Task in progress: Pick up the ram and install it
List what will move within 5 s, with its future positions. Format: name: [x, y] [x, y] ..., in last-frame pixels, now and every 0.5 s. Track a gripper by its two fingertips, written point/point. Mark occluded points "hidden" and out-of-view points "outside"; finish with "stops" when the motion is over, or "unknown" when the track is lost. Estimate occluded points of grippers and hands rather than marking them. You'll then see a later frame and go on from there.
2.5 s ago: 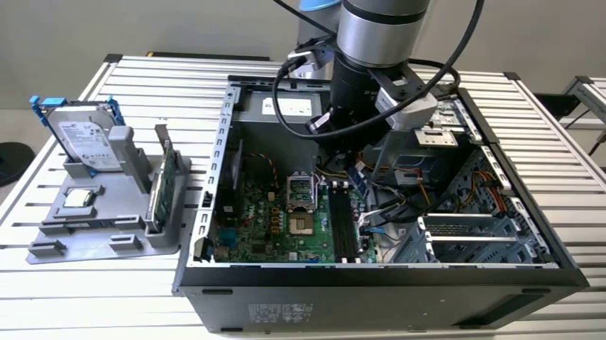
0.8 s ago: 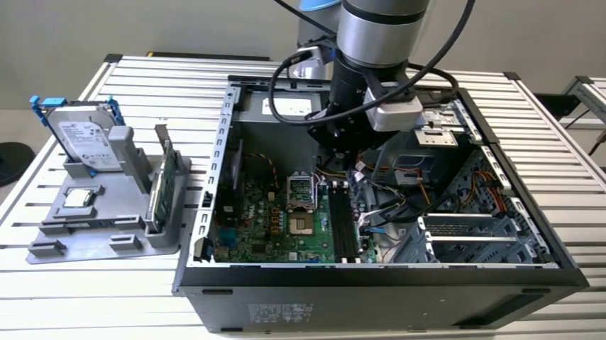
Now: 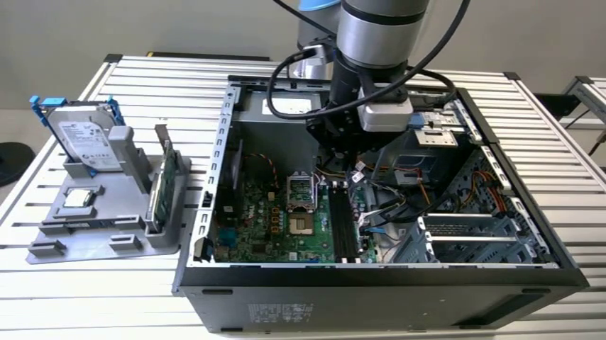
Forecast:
RAM module: [349, 181] [347, 182] [347, 183] [347, 184] [351, 190] [354, 195] [356, 200] [355, 206] [354, 210] [355, 214] [355, 217]
gripper: [346, 166]/[346, 166] [346, 166]/[346, 166] [346, 167]/[346, 167] [347, 168]/[347, 168] [350, 172]/[350, 172] [354, 176]/[354, 176] [355, 182]/[355, 182] [355, 187]/[355, 187] [355, 193]/[355, 193] [355, 197]/[355, 197] [356, 201]/[356, 201]

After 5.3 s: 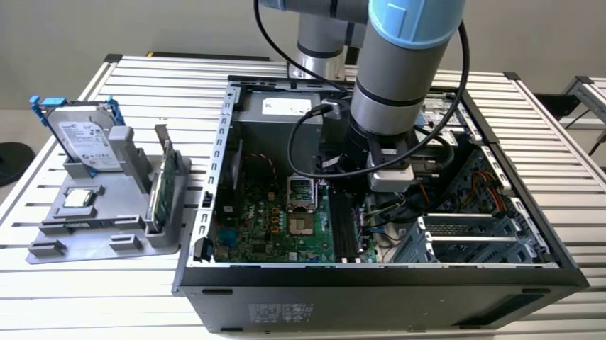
RAM module: [355, 219] [357, 220] [358, 222] [360, 224] [359, 226] [359, 228] stops
gripper: [356, 202]/[356, 202] [357, 203]/[357, 203] [357, 205]/[357, 205] [358, 208]/[358, 208] [357, 210]/[357, 210] [357, 212]/[357, 212] [357, 214]/[357, 214] stops

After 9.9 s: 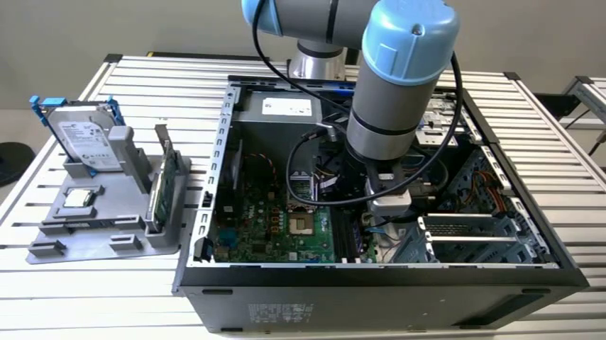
gripper: [354, 217]/[354, 217] [354, 216]/[354, 216] [354, 216]/[354, 216] [353, 217]/[353, 217] [351, 218]/[351, 218] [351, 218]/[351, 218] [351, 218]/[351, 218] [343, 217]/[359, 217] [326, 215]/[377, 213] stops

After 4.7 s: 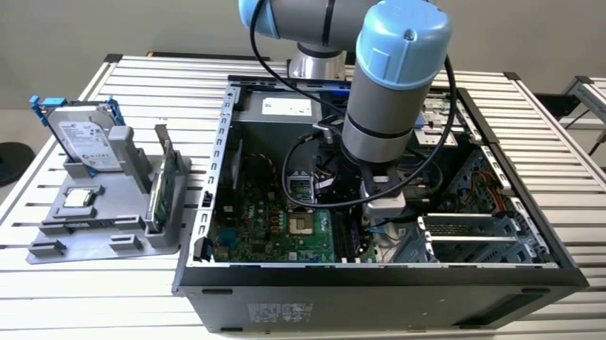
gripper: [326, 215]/[377, 213] [326, 215]/[377, 213] [326, 215]/[377, 213] [327, 212]/[379, 210] [328, 205]/[382, 203] [329, 200]/[384, 198] [337, 200]/[375, 199] [356, 203]/[356, 203] stops

